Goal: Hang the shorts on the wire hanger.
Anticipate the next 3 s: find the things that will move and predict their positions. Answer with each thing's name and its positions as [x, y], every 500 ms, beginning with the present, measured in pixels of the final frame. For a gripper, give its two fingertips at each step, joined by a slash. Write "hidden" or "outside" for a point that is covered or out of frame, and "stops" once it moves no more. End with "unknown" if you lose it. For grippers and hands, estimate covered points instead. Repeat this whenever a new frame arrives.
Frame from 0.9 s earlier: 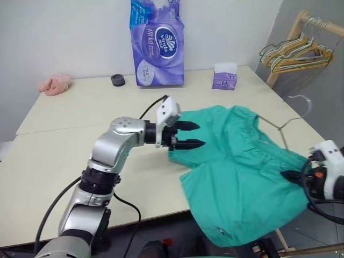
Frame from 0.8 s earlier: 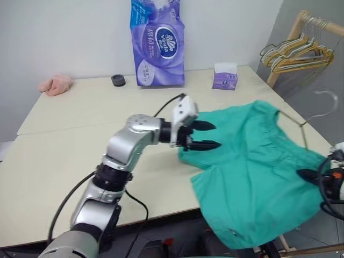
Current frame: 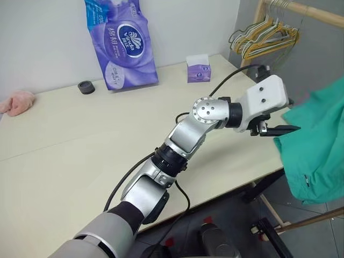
green shorts: [327, 144] [327, 159] [329, 170] [326, 168] [335, 172] [321, 214] [326, 237]
left gripper: [294, 102]/[301, 128] [319, 98]/[324, 126] [341, 82]/[343, 111] [343, 83]/[343, 113] [318, 94]/[322, 121] [185, 99]/[204, 108] [126, 123]/[147, 123]
right gripper: outside outside outside outside outside [229, 118]/[253, 105] [209, 126]/[229, 116]

